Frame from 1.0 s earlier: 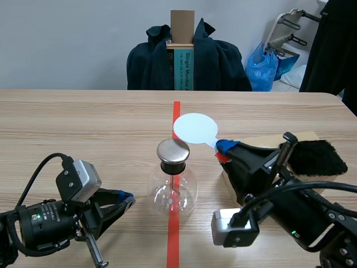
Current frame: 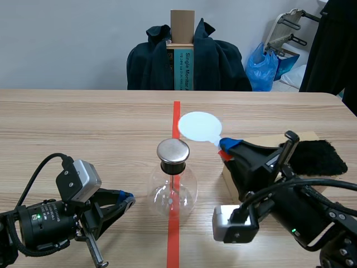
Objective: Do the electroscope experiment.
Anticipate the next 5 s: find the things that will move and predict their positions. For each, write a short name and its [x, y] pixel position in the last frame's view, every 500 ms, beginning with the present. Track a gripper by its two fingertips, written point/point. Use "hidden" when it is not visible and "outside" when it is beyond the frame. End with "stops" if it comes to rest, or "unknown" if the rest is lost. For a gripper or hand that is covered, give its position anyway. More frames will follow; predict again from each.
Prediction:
round metal paddle with red-taped handle: [204, 131] [176, 151] [178, 148] [186, 142] [194, 136] [174, 153] [173, 154] [209, 127] [241, 132] [273, 136] [275, 149]
robot's left gripper: [130, 197]/[130, 197] [130, 197]/[130, 197] [130, 197]/[130, 197] [130, 197]/[130, 197] [130, 197]/[130, 197] [130, 197]/[130, 197] [130, 197]/[130, 197] [122, 203]/[122, 203] [73, 177]/[94, 215] [27, 173]/[50, 234] [24, 175]/[47, 240]
robot's right gripper: [222, 147]/[222, 147] [200, 166]/[200, 165] [203, 162]/[203, 162] [236, 138]/[236, 138] [222, 146]/[223, 145] [198, 167]/[199, 167] [198, 168]/[198, 167] [229, 143]/[229, 142] [271, 121]/[271, 120] [298, 149]/[298, 148] [285, 184]/[285, 183]

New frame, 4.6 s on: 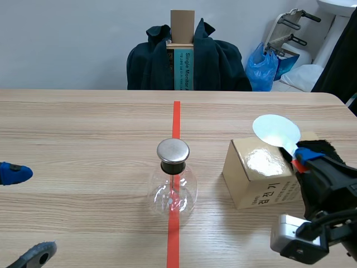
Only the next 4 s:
round metal paddle with red-taped handle: [279, 137] [274, 152] [268, 166] stops
robot's right gripper: [298, 157]/[299, 156] [283, 184]/[283, 184] [279, 188]/[287, 171] [284, 222]/[298, 187] [345, 211]/outside [327, 53]/outside [275, 103]/[315, 54] [259, 121]/[300, 77] [257, 122]/[299, 79]

